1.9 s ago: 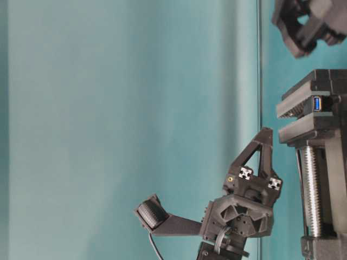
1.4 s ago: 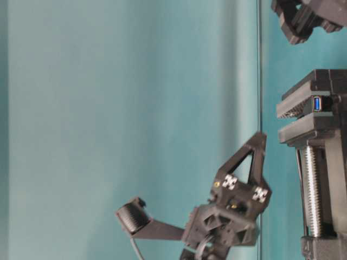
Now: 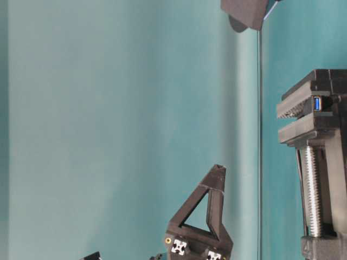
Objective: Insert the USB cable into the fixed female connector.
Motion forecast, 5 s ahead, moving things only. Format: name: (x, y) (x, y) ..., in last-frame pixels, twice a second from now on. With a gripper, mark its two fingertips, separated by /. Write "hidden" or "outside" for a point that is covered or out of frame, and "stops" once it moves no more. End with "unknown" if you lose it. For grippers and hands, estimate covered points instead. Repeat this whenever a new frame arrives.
left gripper: (220, 165)/(221, 167) (220, 165)/(221, 167) (221, 166)/(223, 168) (223, 166)/(226, 169) (224, 167)/(228, 170) (217, 204)/(223, 213) (212, 234)/(220, 247) outside outside outside outside

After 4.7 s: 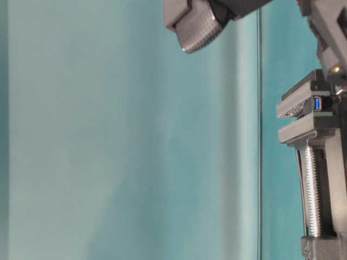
right gripper: outside outside outside outside outside outside outside outside (332, 121)/(336, 121) (325, 117)/(331, 117) (326, 114)/(332, 114)

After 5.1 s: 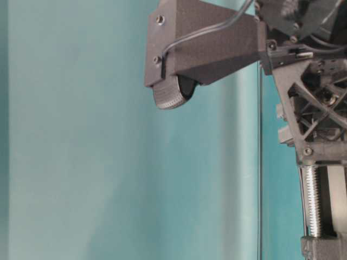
right gripper: (326, 114)/(332, 114) (325, 113)/(331, 113) (323, 111)/(329, 111) (321, 108)/(327, 108) (319, 107)/(326, 107) (318, 106)/(325, 106) (317, 106)/(328, 106) (315, 107)/(331, 106) (312, 105)/(333, 103) (305, 97)/(333, 91) (298, 90)/(333, 80)

